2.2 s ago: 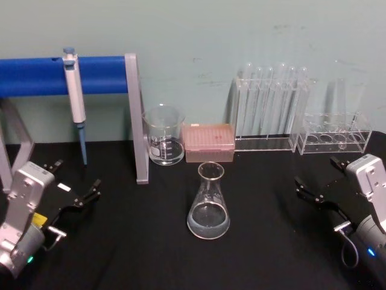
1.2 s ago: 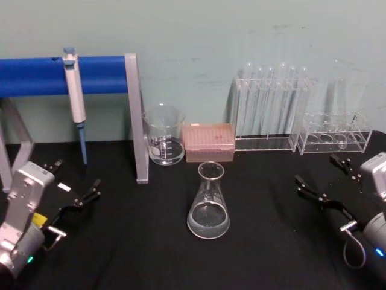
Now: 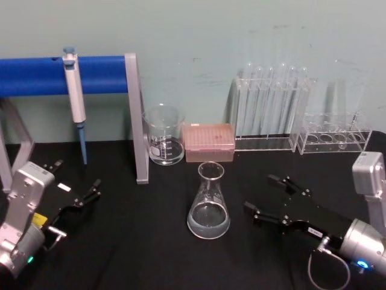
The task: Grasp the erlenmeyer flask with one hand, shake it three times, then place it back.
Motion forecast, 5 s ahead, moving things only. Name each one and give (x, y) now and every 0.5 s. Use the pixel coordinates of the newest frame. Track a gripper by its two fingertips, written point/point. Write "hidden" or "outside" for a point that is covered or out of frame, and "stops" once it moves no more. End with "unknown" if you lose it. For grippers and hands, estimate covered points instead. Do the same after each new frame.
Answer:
robot's right gripper: (246, 205)/(270, 179) (229, 202)/(251, 175) (215, 196)/(236, 170) (204, 193)/(225, 167) (199, 192)/(220, 167) (195, 192)/(216, 166) (194, 189)/(216, 164) (195, 189)/(216, 164) (196, 187)/(214, 166) (200, 182)/(210, 171) (200, 182)/(210, 171)

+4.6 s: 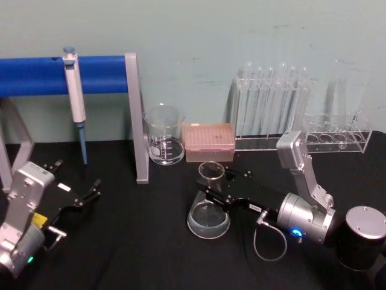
glass erlenmeyer flask: (209, 204) (211, 198) (213, 192) (220, 176) (234, 167) (236, 169) (234, 172) (220, 183) (205, 199) (198, 207) (221, 177)
robot's right gripper: (200, 182)/(210, 171) (200, 182)/(210, 171) (202, 173)/(213, 162) (214, 150)/(226, 140) (231, 140)/(245, 132) (235, 144)/(249, 135) (233, 143)/(247, 134) (214, 157)/(227, 145) (193, 183)/(204, 166) (191, 185)/(201, 168) (214, 150)/(228, 138)

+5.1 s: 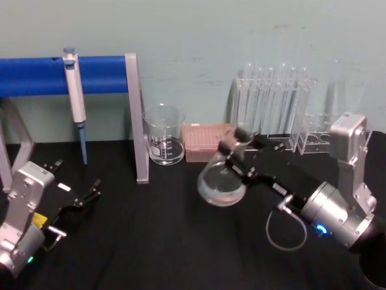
glass erlenmeyer flask: (226, 171) (266, 148) (278, 148) (250, 163) (222, 177) (213, 183) (228, 169) (264, 148) (293, 137) (270, 146) (244, 159)
robot's right gripper: (223, 143)/(237, 132) (269, 119)/(285, 112) (281, 118)/(297, 112) (252, 129)/(268, 121) (215, 152)/(228, 139) (204, 165)/(215, 150) (220, 147)/(233, 134) (264, 119)/(281, 111) (296, 108)/(314, 103) (276, 115)/(293, 108) (233, 137)/(247, 126)

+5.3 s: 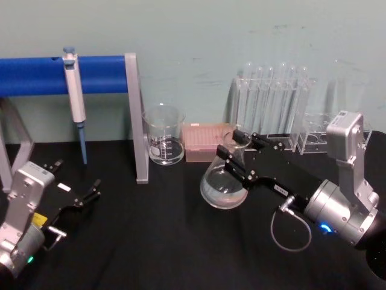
glass erlenmeyer flask: (227, 171) (226, 173) (225, 175) (223, 176) (221, 181) (219, 186) (213, 192) (208, 198) (205, 203) (204, 206) (203, 208)
robot's right gripper: (221, 147)/(234, 135) (217, 151)/(230, 138) (216, 150)/(229, 138) (215, 153)/(228, 141) (213, 158)/(225, 147) (210, 164)/(221, 152) (204, 170)/(214, 158) (197, 178)/(207, 165) (194, 182)/(204, 169) (193, 185)/(203, 172) (193, 187)/(202, 175)

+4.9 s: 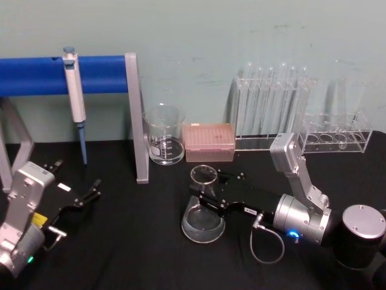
robot's right gripper: (193, 187)/(202, 174) (193, 187)/(202, 175) (193, 187)/(203, 175) (193, 187)/(203, 175) (191, 191)/(204, 174) (188, 196)/(209, 169) (188, 195)/(209, 169) (196, 199)/(216, 172) (225, 203)/(246, 176) (264, 172)/(293, 154) (268, 166)/(299, 151)

